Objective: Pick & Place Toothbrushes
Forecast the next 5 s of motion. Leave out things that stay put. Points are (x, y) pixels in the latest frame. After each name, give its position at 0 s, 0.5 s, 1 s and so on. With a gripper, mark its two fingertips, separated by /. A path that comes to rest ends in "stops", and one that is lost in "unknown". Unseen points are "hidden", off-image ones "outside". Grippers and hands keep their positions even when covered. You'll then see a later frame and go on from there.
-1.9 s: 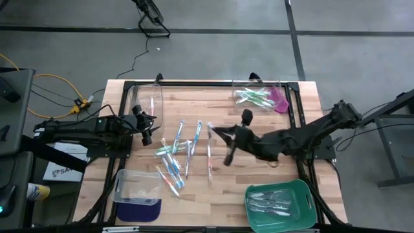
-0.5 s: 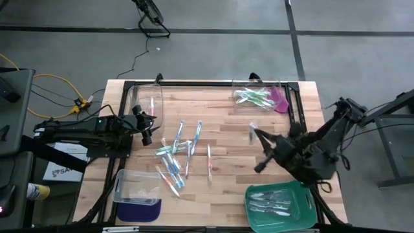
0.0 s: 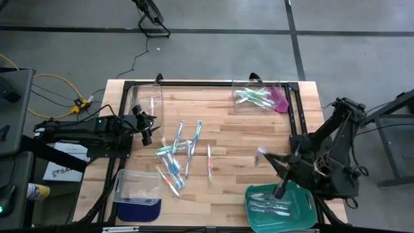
grey wrapped toothbrush: (259, 156) (256, 184) (263, 193) (268, 194) stops
robot's right gripper: (264, 153)/(264, 153) (251, 182)/(251, 182) (267, 192)/(267, 192) (286, 195)/(286, 195) (276, 188)/(276, 188) (246, 166)/(249, 161) (225, 154)/(231, 148) (209, 154)/(214, 147) (203, 152)/(209, 146) (207, 151)/(213, 146) (207, 152)/(212, 147)

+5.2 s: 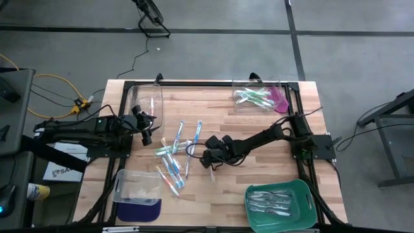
orange wrapped toothbrush: (211, 162) (215, 160) (203, 155) (197, 150) (191, 146) (188, 142) (186, 138) (185, 137) (185, 137) (172, 128) (159, 119)
robot's left gripper: (156, 118)/(159, 127) (156, 118)/(159, 127) (156, 118)/(159, 127) (157, 119)/(159, 127) (170, 123)/(170, 133) (174, 126)/(174, 137) (183, 129)/(182, 141) (197, 137)/(194, 148) (196, 142)/(196, 143) (197, 140)/(197, 141) (176, 115)/(176, 115)
robot's right gripper: (207, 151)/(211, 147) (207, 150)/(208, 149) (198, 146)/(198, 145) (190, 155)/(190, 154) (185, 143)/(186, 143) (181, 139)/(181, 138) (177, 132)/(177, 131) (177, 130)/(177, 129) (177, 133)/(177, 132) (185, 132)/(188, 124) (210, 144)/(220, 132)

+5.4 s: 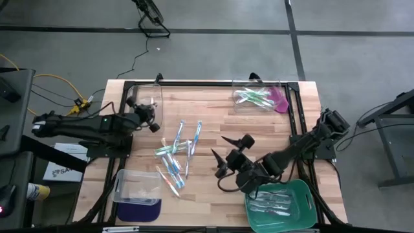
robot's left gripper: (156, 103)/(156, 104) (149, 99)/(150, 100) (152, 103)/(152, 104) (145, 105)/(146, 107) (147, 107)/(149, 108) (153, 101)/(155, 103) (153, 99)/(154, 102) (162, 111)/(162, 113) (163, 116)/(164, 118) stops
robot's right gripper: (213, 148)/(222, 136) (211, 148)/(220, 136) (211, 148)/(220, 136) (212, 148)/(221, 136) (212, 148)/(221, 136) (212, 149)/(220, 137) (209, 146)/(218, 136) (199, 132)/(205, 124) (196, 132)/(200, 124) (202, 144)/(197, 135) (197, 143)/(192, 135)

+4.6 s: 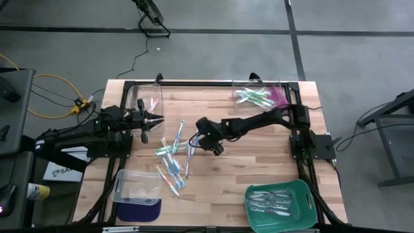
robot's left gripper: (163, 117)/(164, 120) (163, 117)/(164, 119) (163, 117)/(164, 119) (163, 117)/(164, 120) (163, 117)/(164, 120) (164, 118)/(164, 120) (163, 117)/(164, 120) (166, 118)/(167, 120) (178, 122)/(177, 125) (184, 131)/(184, 134) (192, 132)/(192, 136)
robot's right gripper: (202, 145)/(198, 136) (196, 142)/(192, 134) (200, 138)/(194, 130) (199, 141)/(193, 134) (201, 143)/(198, 139) (201, 142)/(200, 141) (201, 143)/(201, 143) (198, 143)/(198, 143) (206, 138)/(206, 138) stops

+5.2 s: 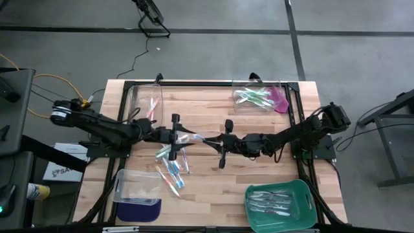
light blue wrapped toothbrush: (202, 139) (201, 139) (200, 140) (198, 140) (197, 139) (195, 139) (195, 140) (190, 142) (174, 151) (162, 162) (152, 172)
robot's left gripper: (196, 134)/(195, 143) (201, 132)/(200, 144) (200, 134)/(198, 146) (200, 135)/(199, 145) (199, 137)/(199, 141) (200, 139)/(199, 139) (200, 139)/(200, 140) (195, 140)/(195, 140) (179, 154)/(179, 154) (169, 162)/(169, 162) (160, 173)/(160, 173)
robot's right gripper: (203, 141)/(204, 140) (204, 141)/(204, 141) (203, 141)/(203, 141) (203, 141)/(203, 141) (202, 139)/(202, 139) (202, 141)/(202, 138) (203, 149)/(204, 140) (206, 159)/(206, 149) (208, 159)/(209, 149) (215, 157)/(216, 147) (216, 158)/(217, 148)

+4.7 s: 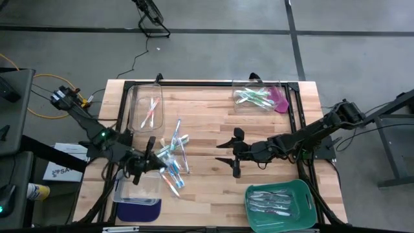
light blue wrapped toothbrush: (158, 166) (148, 176) (145, 179) (143, 182) stops
robot's left gripper: (167, 167)/(167, 167) (154, 174)/(154, 174) (145, 181)/(145, 181) (144, 179)/(143, 183) (152, 162)/(151, 169) (164, 135)/(164, 140) (156, 122)/(159, 127) (157, 123)/(160, 129) (160, 125)/(163, 131) (174, 128)/(175, 134) (177, 130)/(177, 136)
robot's right gripper: (216, 158)/(217, 147) (216, 158)/(217, 148) (216, 158)/(218, 148) (216, 158)/(218, 148) (216, 158)/(218, 148) (218, 158)/(219, 149) (210, 153)/(213, 146) (207, 146)/(210, 139) (228, 134)/(232, 127) (237, 134)/(240, 129) (236, 136)/(239, 130)

